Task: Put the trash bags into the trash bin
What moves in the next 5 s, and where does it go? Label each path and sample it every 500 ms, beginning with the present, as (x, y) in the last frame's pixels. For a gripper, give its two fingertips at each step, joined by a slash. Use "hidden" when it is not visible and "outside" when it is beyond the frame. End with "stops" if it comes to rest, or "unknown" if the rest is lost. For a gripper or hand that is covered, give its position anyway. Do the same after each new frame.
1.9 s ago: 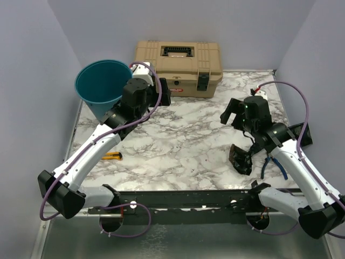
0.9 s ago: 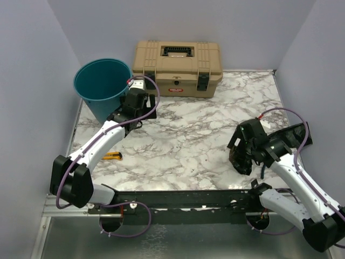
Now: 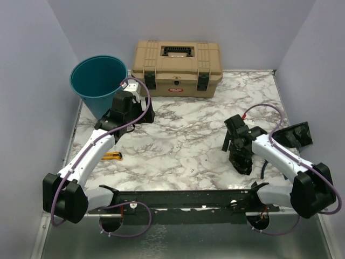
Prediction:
black trash bag: (271, 147) (271, 147) (253, 142) (234, 137) (231, 137) (231, 137) (220, 132) (211, 132) (209, 137) (207, 139) (203, 135)
robot's left gripper: (136, 113)/(154, 114) (135, 113)/(153, 113) (144, 116)/(160, 117) (153, 124)/(168, 124) (148, 122)/(163, 122) (143, 118)/(159, 118) (143, 119)/(160, 119) (170, 112)/(184, 118) (184, 127)/(194, 136) (191, 131)/(191, 131) (175, 121)/(175, 121)
robot's right gripper: (227, 150)/(243, 155) (232, 156)/(239, 157) (210, 132)/(210, 132) (192, 129)/(202, 130) (182, 142)/(191, 138) (186, 139)/(193, 135) (192, 130)/(192, 130) (199, 131)/(199, 131) (198, 133)/(198, 133) (197, 134)/(197, 134) (216, 136)/(216, 136)

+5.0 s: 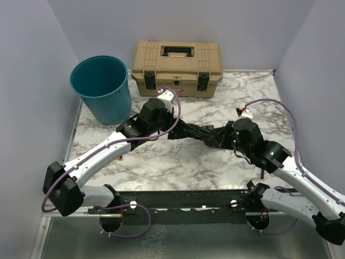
black trash bag: (203, 134) (196, 135) (193, 134) (194, 134) (194, 132) (194, 129) (193, 129) (192, 133) (191, 136) stops
robot's left gripper: (175, 121)/(175, 121) (167, 122)/(167, 122) (172, 121)/(172, 121) (177, 121)/(177, 121) (179, 119)/(179, 119) (178, 119)/(178, 119) (164, 115)/(164, 115) (170, 120)/(170, 120) (175, 127)/(175, 127) (176, 127)/(176, 127) (179, 127)/(179, 127)
robot's right gripper: (216, 136)/(216, 136) (213, 137)/(219, 139) (188, 141)/(197, 145) (183, 132)/(188, 136) (184, 135)/(189, 139) (187, 132)/(187, 132) (202, 146)/(202, 146) (195, 132)/(204, 139) (190, 134)/(196, 143) (195, 135)/(197, 149) (192, 136)/(192, 143)

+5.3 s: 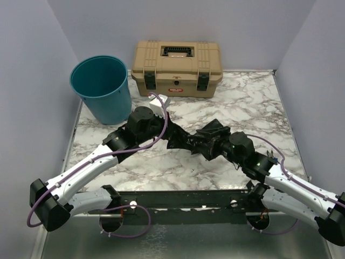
black trash bag: (194, 138) (193, 137) (192, 137) (192, 137) (193, 136) (195, 141) (193, 152) (192, 154) (195, 153) (200, 150) (203, 142)
robot's left gripper: (178, 126)/(178, 126) (175, 127)/(175, 127) (174, 124)/(174, 124) (174, 125)/(174, 125) (174, 125)/(174, 125) (173, 127)/(174, 128) (179, 138)/(189, 146) (166, 142)/(178, 146) (164, 146)/(175, 149) (171, 139)/(182, 142) (180, 138)/(190, 144)
robot's right gripper: (197, 131)/(196, 145) (201, 137)/(202, 145) (200, 138)/(201, 144) (198, 139)/(199, 143) (198, 139)/(198, 139) (213, 133)/(213, 133) (214, 138)/(214, 138) (194, 164)/(202, 166) (193, 171)/(193, 171) (212, 149)/(212, 149) (206, 148)/(206, 148)

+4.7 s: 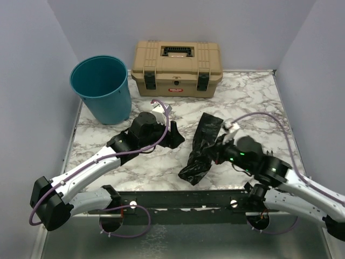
black trash bag: (202, 149) (204, 143) (207, 145) (206, 141) (206, 142) (207, 144) (202, 139) (197, 139) (196, 137) (193, 134) (193, 133)
robot's left gripper: (174, 135)/(185, 139) (185, 144)/(194, 151) (203, 157)/(209, 167) (202, 151)/(209, 158) (205, 149)/(212, 157) (210, 153)/(210, 153) (200, 144)/(200, 144) (190, 141)/(190, 141) (192, 136)/(192, 136) (188, 130)/(188, 130) (184, 127)/(184, 127)
robot's right gripper: (204, 149)/(204, 149) (204, 142)/(204, 142) (208, 145)/(208, 145) (211, 142)/(211, 142) (209, 142)/(209, 142) (213, 141)/(213, 141) (223, 143)/(223, 143) (218, 143)/(225, 144) (188, 148)/(198, 149) (195, 147)/(195, 147) (201, 144)/(204, 145)

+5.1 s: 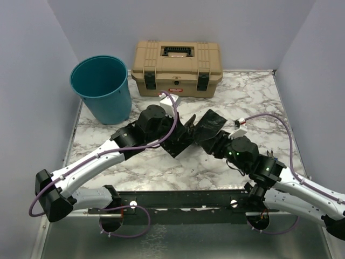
black trash bag: (193, 133) (201, 141) (203, 150) (202, 150) (199, 149) (198, 148) (197, 143) (191, 143) (193, 146) (199, 147) (201, 143)
robot's left gripper: (187, 129)/(187, 129) (200, 165)/(200, 165) (193, 179)/(200, 188) (190, 173)/(199, 183) (181, 161)/(191, 172) (179, 163)/(185, 169) (176, 148)/(176, 148) (161, 137)/(161, 137) (158, 142)/(172, 148) (174, 152)/(185, 159) (194, 155)/(194, 155)
robot's right gripper: (200, 141)/(206, 143) (211, 148)/(220, 155) (213, 164)/(222, 172) (203, 168)/(208, 174) (201, 174)/(201, 174) (200, 173)/(200, 173) (203, 169)/(203, 169) (207, 164)/(207, 164) (210, 163)/(210, 163) (217, 155)/(217, 155) (216, 144)/(216, 144)

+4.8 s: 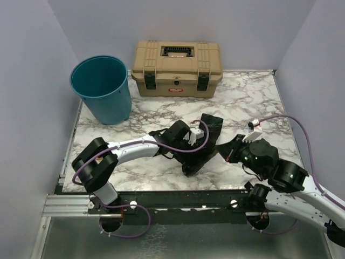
black trash bag: (201, 146) (202, 139) (204, 141) (204, 145) (203, 144) (197, 138) (192, 133) (192, 131) (196, 128) (202, 117) (208, 93)
robot's left gripper: (190, 161)/(192, 163) (192, 140)/(193, 141) (184, 156)/(192, 161) (188, 150)/(199, 159) (198, 153)/(199, 154) (188, 122)/(188, 122) (185, 120)/(185, 120) (185, 119)/(185, 119) (188, 115)/(188, 115) (174, 109)/(174, 109) (180, 109)/(180, 109)
robot's right gripper: (216, 146)/(216, 146) (217, 147)/(217, 147) (226, 152)/(226, 152) (221, 154)/(221, 154) (220, 154)/(220, 154) (224, 156)/(224, 156) (210, 149)/(219, 154) (191, 142)/(199, 146) (198, 135)/(198, 135) (221, 142)/(221, 142) (223, 133)/(223, 133)

